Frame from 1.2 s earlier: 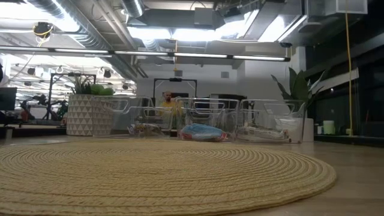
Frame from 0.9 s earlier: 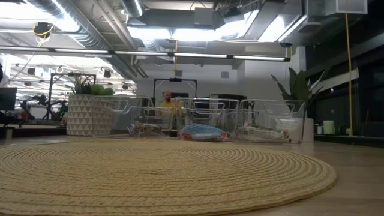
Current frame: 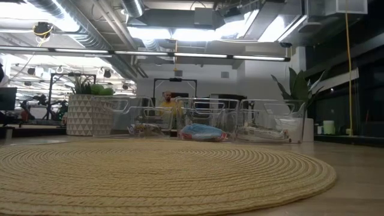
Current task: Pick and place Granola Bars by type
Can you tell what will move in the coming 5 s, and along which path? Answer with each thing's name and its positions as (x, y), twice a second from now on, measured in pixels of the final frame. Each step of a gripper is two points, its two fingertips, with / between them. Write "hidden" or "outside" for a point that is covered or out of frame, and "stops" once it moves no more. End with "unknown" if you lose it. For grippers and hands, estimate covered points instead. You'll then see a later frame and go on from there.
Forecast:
wrapped granola bar: hidden hidden (158, 39) (157, 81) (154, 96) (159, 116) (149, 128) stops
robot's left gripper: outside (164, 6)/(164, 5) (155, 54)/(156, 54) (149, 92)/(150, 92) (141, 107)/(143, 106) (139, 107)/(145, 105) (151, 79)/(159, 75) (158, 10)/outside outside outside (102, 38)/(101, 37)

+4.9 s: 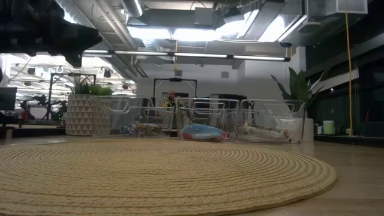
robot's left gripper: (104, 40)/(101, 35) (101, 49)/(101, 49) stops
robot's right gripper: outside outside outside outside/(314, 0) (298, 54)/(298, 54) (300, 67)/(300, 67) (310, 25)/(310, 26) (312, 38)/(310, 39) (312, 42)/(310, 44) stops

